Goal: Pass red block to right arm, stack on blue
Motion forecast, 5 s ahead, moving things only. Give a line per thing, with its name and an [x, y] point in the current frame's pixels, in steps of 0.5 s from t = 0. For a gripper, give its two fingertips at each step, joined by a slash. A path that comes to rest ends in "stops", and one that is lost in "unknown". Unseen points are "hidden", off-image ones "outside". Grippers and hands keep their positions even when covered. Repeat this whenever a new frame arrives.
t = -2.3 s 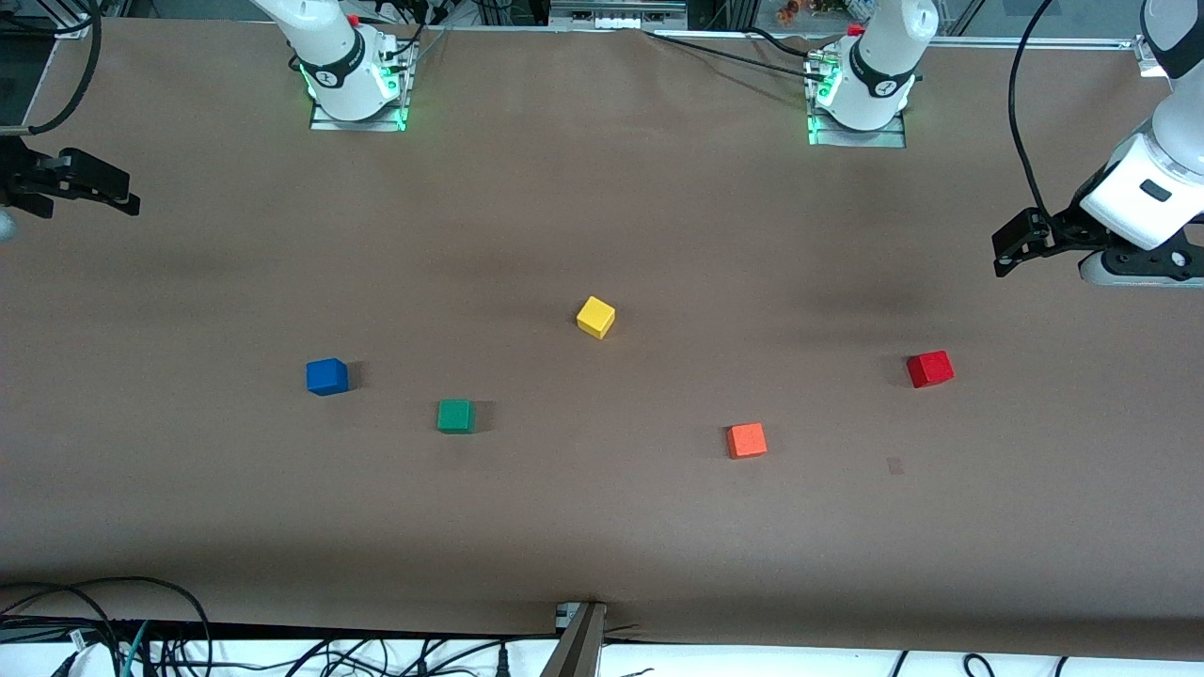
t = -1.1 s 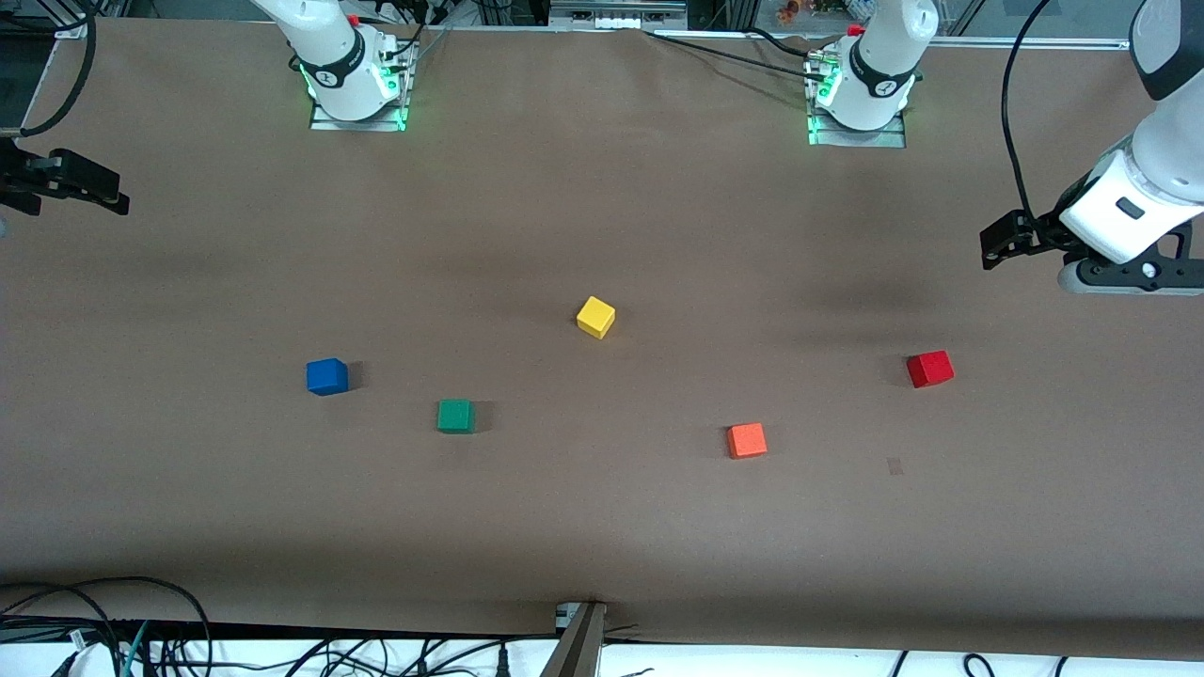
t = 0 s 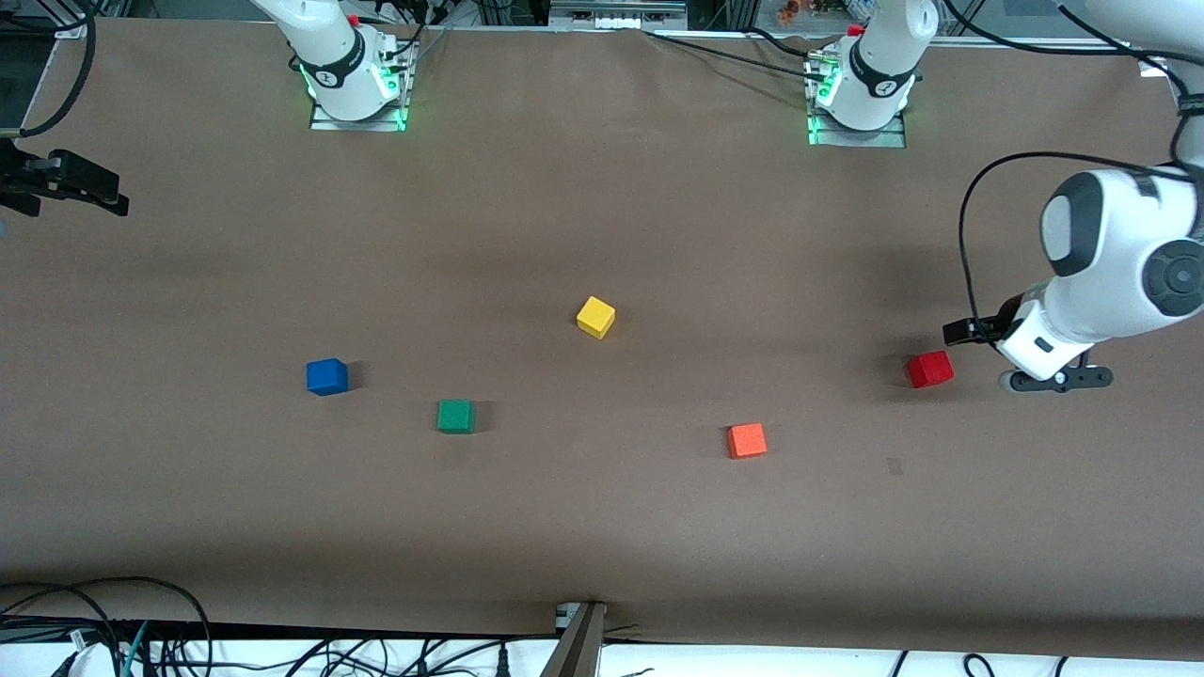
red block: [929, 369] [929, 369] [929, 369] [929, 369] [913, 371] [880, 378] [851, 387] [791, 387] [722, 379] [670, 367] [617, 355]
robot's left gripper: [949, 338]/[1006, 335] [920, 362]/[971, 360] [909, 370]/[959, 371] [910, 371]/[949, 371] [896, 368]/[925, 370] [861, 374]/[891, 378] [835, 379]/[862, 395] [773, 373]/[793, 397] [705, 368]/[713, 401] [654, 358]/[659, 393] [602, 345]/[607, 382]
robot's right gripper: [41, 209]/[122, 208] [41, 209]/[122, 209] [41, 209]/[122, 209] [41, 209]/[122, 209] [41, 209]/[122, 209] [42, 209]/[123, 209] [43, 210]/[124, 210] [105, 232]/[176, 226] [190, 257]/[244, 246] [307, 284]/[335, 269] [385, 316]/[386, 303]

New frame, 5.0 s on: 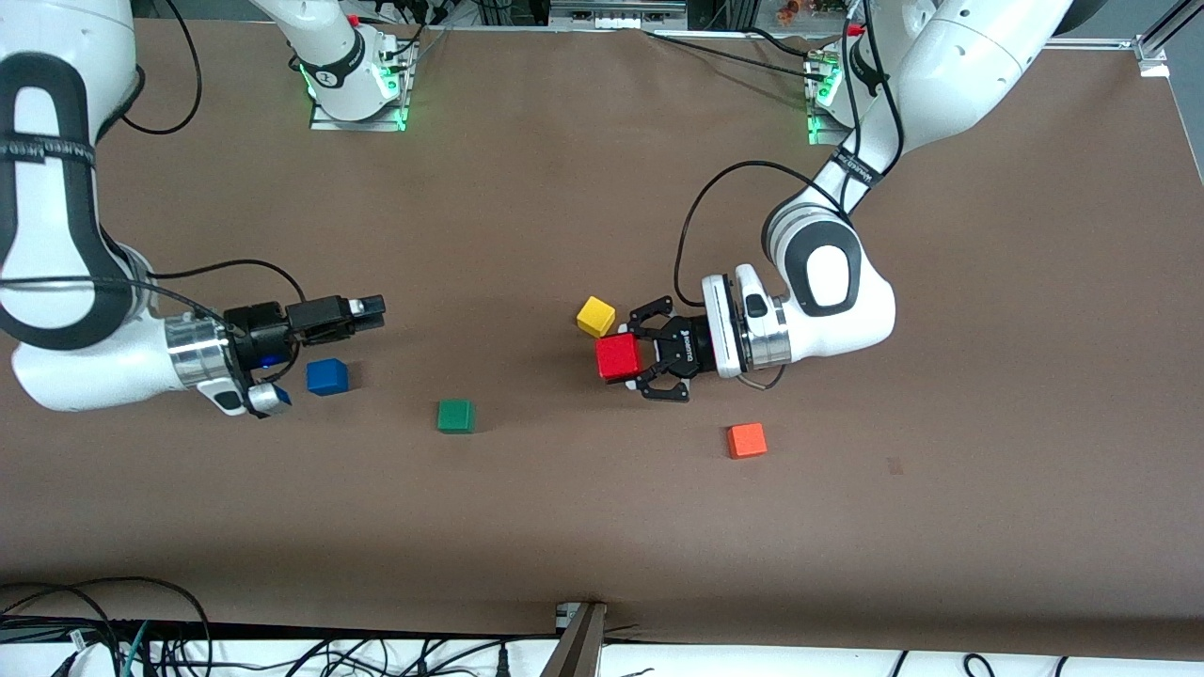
red block: [617, 355] [581, 342] [556, 335] [547, 337] [542, 335] [540, 333] [525, 338] [501, 345] [473, 352] [400, 359] [344, 361]
robot's left gripper: [602, 345]/[607, 382] [560, 333]/[567, 370] [539, 321]/[544, 357] [532, 330]/[537, 366] [526, 326]/[531, 363] [522, 323]/[527, 359] [523, 323]/[528, 360] [522, 308]/[533, 370] [566, 346]/[582, 411] [610, 348]/[617, 414] [690, 348]/[690, 410]
robot's right gripper: [385, 316]/[386, 303] [449, 334]/[437, 322] [509, 348]/[505, 338] [523, 353]/[519, 343] [527, 358]/[526, 346] [540, 356]/[540, 346] [543, 356]/[543, 348] [532, 363]/[532, 356] [478, 375]/[481, 365] [396, 384]/[413, 371] [323, 383]/[350, 370]

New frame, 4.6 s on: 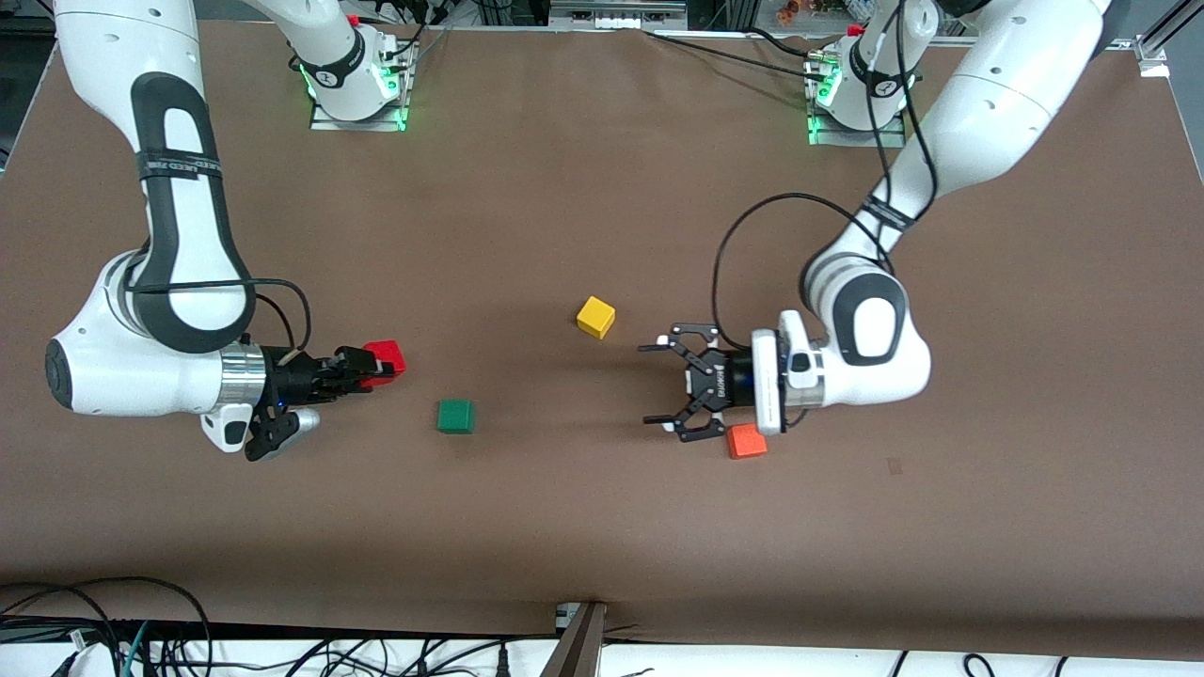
red block: [382, 361] [331, 361] [311, 362] stops
robot's left gripper: [637, 352]/[642, 417] [707, 347]/[706, 407] [726, 340]/[731, 391] [748, 320]/[766, 364] [848, 301]/[887, 337] [927, 299]/[990, 326] [955, 255]/[1027, 277] [1004, 242]/[1083, 246] [1029, 251]/[1105, 242] [1018, 267]/[1101, 266] [1023, 262]/[1102, 262]
robot's right gripper: [373, 385]/[393, 371] [311, 382]/[340, 370] [281, 388]/[314, 381] [292, 380]/[325, 376] stops

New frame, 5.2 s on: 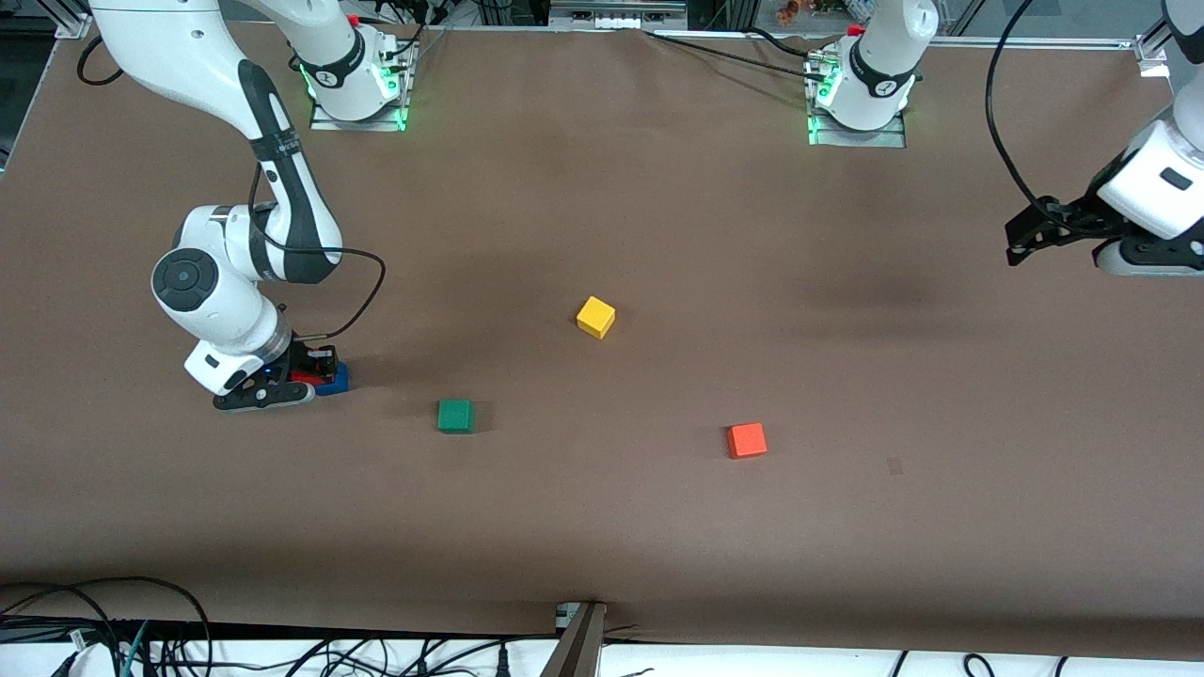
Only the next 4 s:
robot's left gripper: [1010, 258]/[1089, 259] [986, 253]/[1064, 257] [1003, 253]/[1082, 256] [1002, 250]/[1081, 252] [999, 246]/[1077, 250] [996, 244]/[1074, 248] [997, 244]/[1075, 247] stops
robot's right gripper: [293, 384]/[326, 380] [272, 388]/[328, 381] [234, 358]/[295, 350] [169, 301]/[238, 293] [114, 255]/[188, 245] [71, 177]/[146, 167] [70, 163]/[150, 154] [68, 164]/[148, 157] [65, 168]/[144, 161]

